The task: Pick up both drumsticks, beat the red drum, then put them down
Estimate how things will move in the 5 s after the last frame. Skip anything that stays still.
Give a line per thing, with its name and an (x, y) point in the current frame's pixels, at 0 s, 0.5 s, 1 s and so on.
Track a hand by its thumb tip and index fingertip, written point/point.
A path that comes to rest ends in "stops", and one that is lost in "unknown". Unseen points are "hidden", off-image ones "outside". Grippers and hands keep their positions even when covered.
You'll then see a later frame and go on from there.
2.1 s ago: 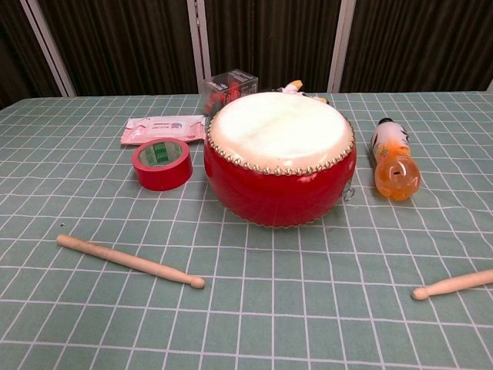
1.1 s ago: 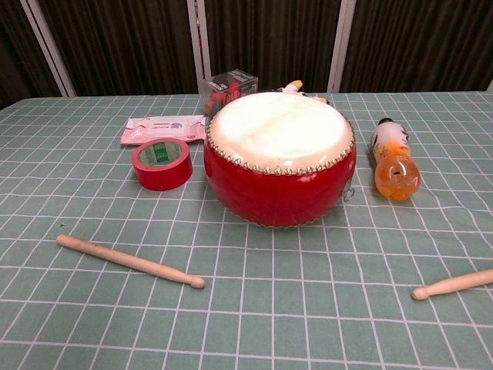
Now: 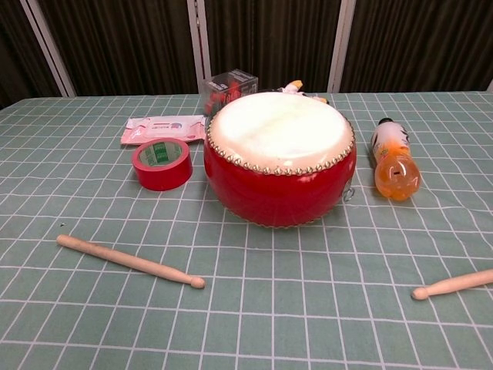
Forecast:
wooden drumstick: (130, 261) (130, 261) (130, 262) (130, 262) (126, 220) (83, 147) (62, 122) (61, 125) (61, 125) (60, 122) (62, 117)
wooden drumstick: (487, 277) (487, 277) (487, 277) (487, 277) (487, 277) (487, 277) (487, 277) (487, 277) (487, 277) (487, 278) (483, 241)
left robot hand: outside (51, 244)/(63, 224) (73, 251)/(84, 235) (85, 254)/(92, 244) (76, 215)/(81, 205) (18, 152)/(23, 138) (1, 132)/(1, 117) (0, 134)/(0, 119) (0, 135)/(0, 119) (0, 132)/(0, 117) (1, 127)/(2, 111)

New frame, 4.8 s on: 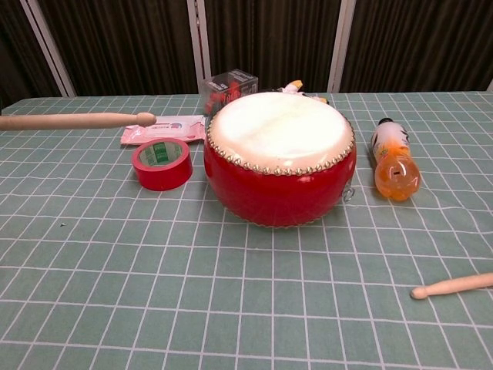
wooden drumstick: (59, 122) (67, 109) (88, 79) (129, 34) (154, 5) (146, 1) (123, 17) (177, 23) (183, 86) (186, 123) hidden
wooden drumstick: (487, 280) (478, 182) (491, 77) (459, 70) (416, 69) (371, 98) (393, 119) (435, 14) (467, 13) (472, 17) (429, 42)
left robot hand: (0, 132)/(0, 116) (2, 120)/(6, 104) (28, 88)/(32, 71) (79, 40)/(81, 23) (106, 17)/(107, 2) (98, 11)/(99, 0) (79, 29)/(79, 13) (128, 33)/(129, 17) (137, 96)/(141, 82) (143, 134)/(149, 122) outside
right robot hand: outside outside outside outside (466, 92)/(467, 77) (414, 113)/(416, 100) (435, 122)/(431, 109) outside outside outside (472, 64)/(475, 46)

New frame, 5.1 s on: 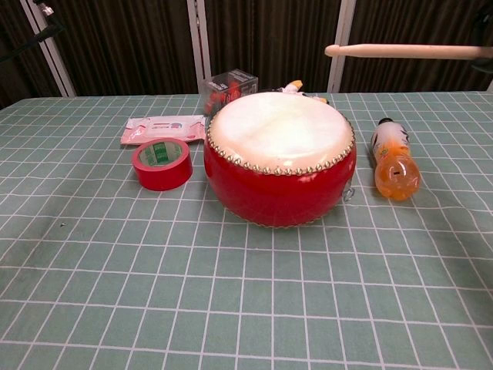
wooden drumstick: hidden hidden hidden (219, 25) (208, 111) (203, 107) (165, 152) (154, 220) (168, 231) (180, 224) (180, 224)
wooden drumstick: (418, 52) (411, 122) (417, 63) (466, 40) (491, 43) (491, 58) (491, 155) (491, 233) (487, 241) (473, 239) (465, 233)
left robot hand: outside (110, 0)/(113, 0) (128, 1)/(131, 0) (169, 38)/(173, 22) (164, 116)/(169, 103) (157, 109)/(163, 94) (109, 154)/(114, 138) (103, 219)/(106, 206) (103, 239)/(116, 214) (74, 253)/(110, 193) (40, 216)/(84, 124)
right robot hand: (472, 64)/(475, 46) (458, 130)/(454, 117) (470, 66)/(471, 49) outside outside outside outside outside outside outside outside

